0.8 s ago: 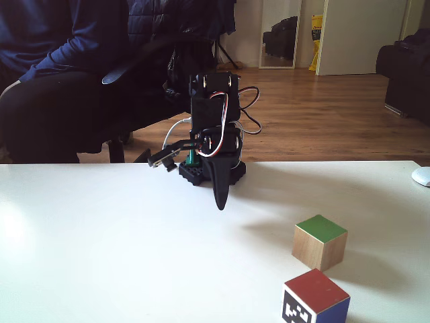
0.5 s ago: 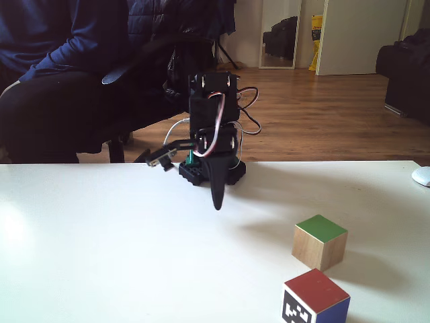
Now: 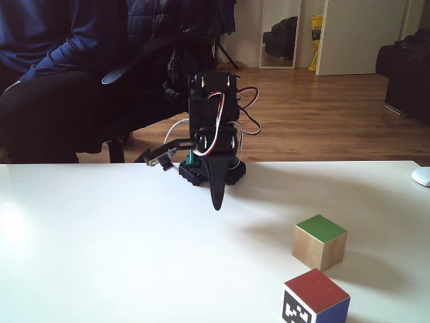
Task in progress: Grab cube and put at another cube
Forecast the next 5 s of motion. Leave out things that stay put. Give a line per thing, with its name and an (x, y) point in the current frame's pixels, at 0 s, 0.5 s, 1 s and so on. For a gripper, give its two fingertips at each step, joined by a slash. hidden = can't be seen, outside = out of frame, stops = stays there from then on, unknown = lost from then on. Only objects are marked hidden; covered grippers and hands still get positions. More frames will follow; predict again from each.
wooden cube with green top: (320, 242) (320, 242) (320, 242) (320, 242) (320, 242) (320, 242) (324, 236) (334, 219) (333, 229) (323, 246) (314, 258)
gripper: (217, 210)/(217, 210) (249, 166)/(259, 158) (283, 176)/(326, 182) (291, 209)/(335, 237) (302, 229)/(346, 260) (308, 237)/(339, 259) (311, 236)/(335, 253) (329, 207)/(355, 220) (329, 231)/(353, 248) (310, 245)/(331, 265) (307, 256)/(328, 278)

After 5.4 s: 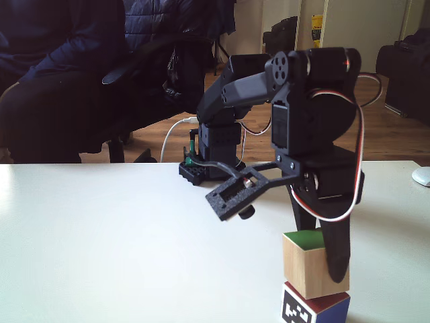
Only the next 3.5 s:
gripper: (310, 259)/(331, 281) (312, 258)/(341, 288) (315, 216)/(353, 248) (262, 65)/(274, 17) (226, 175)/(226, 174) (232, 210)/(232, 210) stops

